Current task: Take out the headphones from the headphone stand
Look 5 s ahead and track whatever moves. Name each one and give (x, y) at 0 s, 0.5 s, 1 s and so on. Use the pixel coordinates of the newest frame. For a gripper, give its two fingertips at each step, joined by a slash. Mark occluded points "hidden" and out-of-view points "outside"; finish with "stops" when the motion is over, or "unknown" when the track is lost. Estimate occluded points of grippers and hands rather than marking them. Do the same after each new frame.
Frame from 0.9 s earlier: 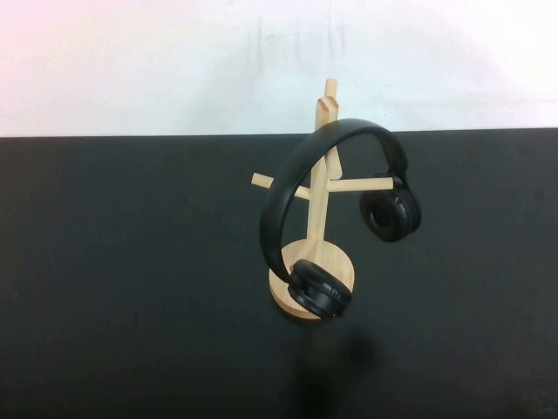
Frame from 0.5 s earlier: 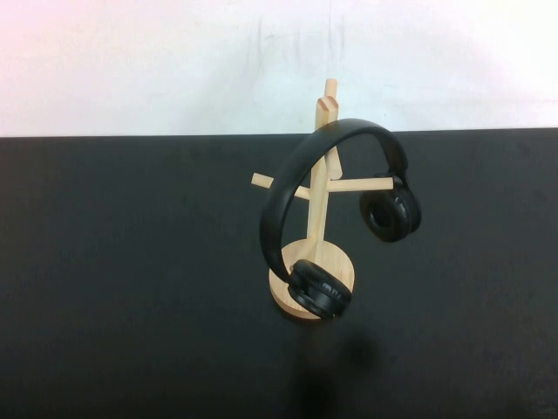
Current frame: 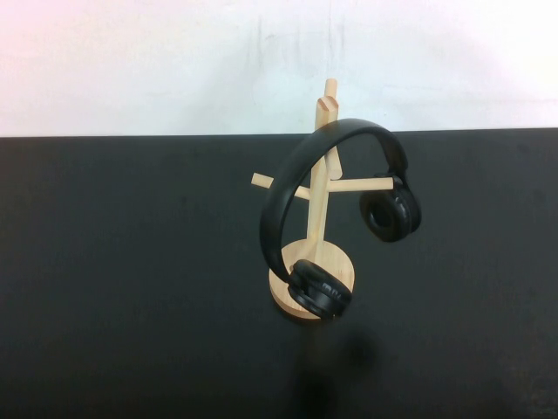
black headphones: (338, 216) (338, 216) (338, 216) (338, 216) (338, 216) (338, 216) (338, 216) (317, 201) (426, 228) (486, 279) (493, 322)
wooden headphone stand: (317, 211) (317, 211) (317, 211) (317, 211) (317, 211) (317, 211) (317, 211) (308, 207) (305, 215) stops
black robot gripper: outside outside outside outside (476, 162)/(488, 148) (375, 184)/(415, 138) (362, 142)/(397, 95) (357, 124)/(359, 115) (458, 144)/(461, 133) (526, 238)/(526, 228) (532, 258)/(547, 242)

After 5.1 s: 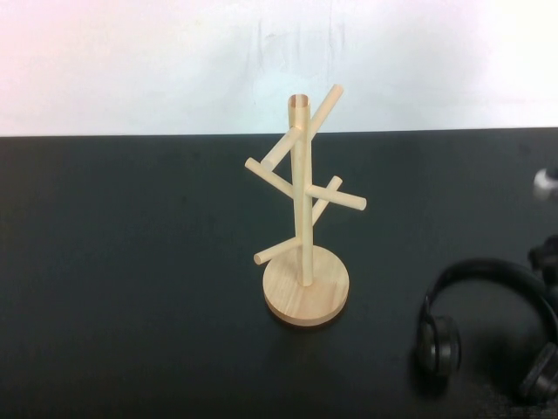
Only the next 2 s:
black robot gripper: (530, 258)/(549, 239) (548, 194)/(548, 176) outside outside outside

